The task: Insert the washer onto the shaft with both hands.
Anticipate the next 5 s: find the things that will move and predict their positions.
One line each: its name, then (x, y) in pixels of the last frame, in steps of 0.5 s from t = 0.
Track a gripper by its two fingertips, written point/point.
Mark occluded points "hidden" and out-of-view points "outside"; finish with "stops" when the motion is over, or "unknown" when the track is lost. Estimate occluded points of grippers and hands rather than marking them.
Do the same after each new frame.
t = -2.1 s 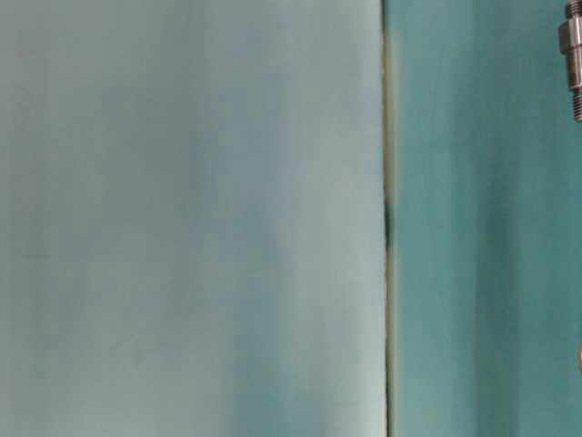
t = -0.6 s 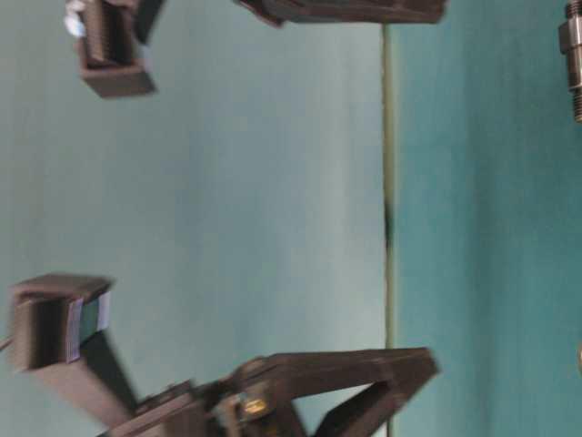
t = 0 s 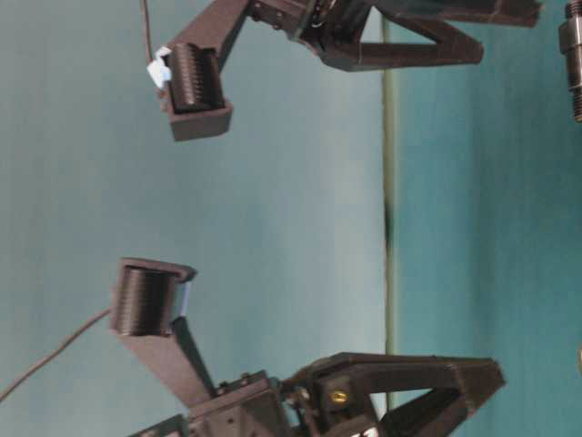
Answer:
left gripper: (502, 377)/(493, 366) (580, 369)/(528, 349) (580, 367)/(549, 350) (580, 365)/(570, 352) (580, 364)/(577, 352) (580, 363)/(576, 352) (580, 362)/(576, 352) (580, 359)/(577, 352) (580, 358)/(580, 353) stops
right gripper: (537, 13)/(480, 53) (573, 13)/(504, 56) (577, 13)/(528, 57) (580, 13)/(552, 58) (580, 15)/(559, 58) (580, 17)/(556, 57) (580, 16)/(556, 55) (580, 22)/(563, 52) (580, 30)/(573, 46) stops

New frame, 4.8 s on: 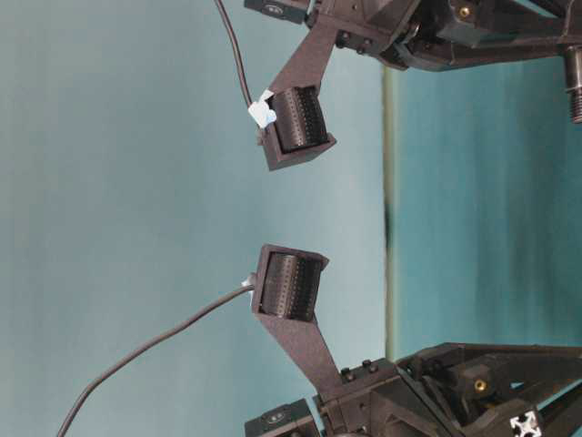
threaded metal shaft: (574, 61) (574, 62) (574, 60) (575, 58) (575, 56) (531, 69) (492, 61) (466, 55) (455, 58) (462, 73) (451, 89)
metal ring washer: hidden hidden hidden hidden (580, 350) (526, 329) (460, 316) (393, 295) (372, 264) (384, 214) (394, 192)
left gripper: (580, 361)/(580, 355) (580, 361)/(580, 355) (580, 359)/(580, 353) (580, 357)/(580, 351) (580, 355)/(579, 349) (536, 334)/(522, 328) (472, 320)/(454, 316) (403, 295)/(389, 295) (380, 262)/(369, 264) (391, 211)/(380, 215) (402, 187)/(391, 193)
right gripper: (580, 33)/(577, 43) (580, 34)/(577, 44) (580, 31)/(577, 41) (580, 29)/(578, 39) (580, 27)/(578, 37) (549, 40)/(537, 46) (518, 33)/(503, 37) (497, 27)/(482, 32) (489, 32)/(475, 36) (495, 47)/(479, 50) (485, 65)/(468, 67)

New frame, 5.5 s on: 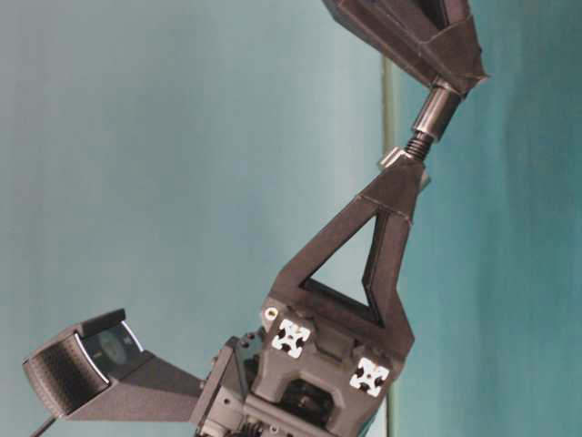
threaded metal shaft: (440, 106) (438, 110) (433, 118) (426, 128) (423, 134) (426, 133) (435, 135) (448, 137) (448, 134) (451, 130) (452, 129)
metal ring washer: (405, 170) (411, 160) (417, 154) (422, 151) (427, 147) (433, 142) (443, 135) (453, 128) (453, 125) stops
left gripper: (412, 164)/(401, 170) (418, 153)/(408, 160) (424, 145)/(413, 154) (428, 139)/(418, 149) (433, 133)/(423, 144) (440, 128)/(428, 138) (437, 115)/(432, 127) (424, 100)/(432, 112) (402, 159)/(410, 167) (363, 291)/(372, 305) (346, 375)/(359, 408)
right gripper: (474, 84)/(457, 85) (471, 89)/(454, 90) (466, 97)/(448, 98) (458, 108)/(441, 108) (455, 114)/(438, 114) (459, 113)/(442, 113) (467, 110)/(449, 110) (477, 106)/(456, 105) (478, 103)/(456, 101) (479, 99)/(458, 97) (480, 98)/(458, 97)

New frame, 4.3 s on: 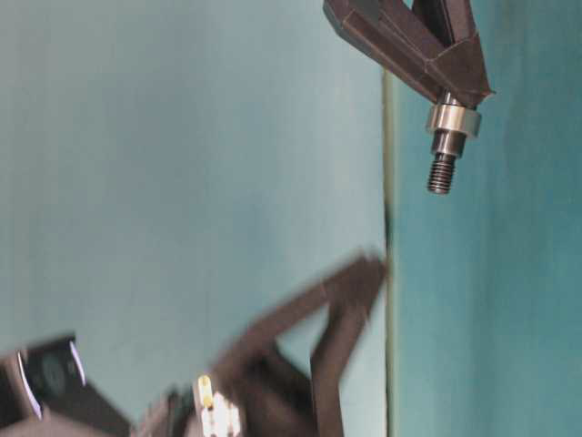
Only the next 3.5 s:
left gripper: (369, 259)/(377, 267) (352, 343)/(364, 369) (344, 395)/(359, 432) (349, 399)/(366, 435) stops

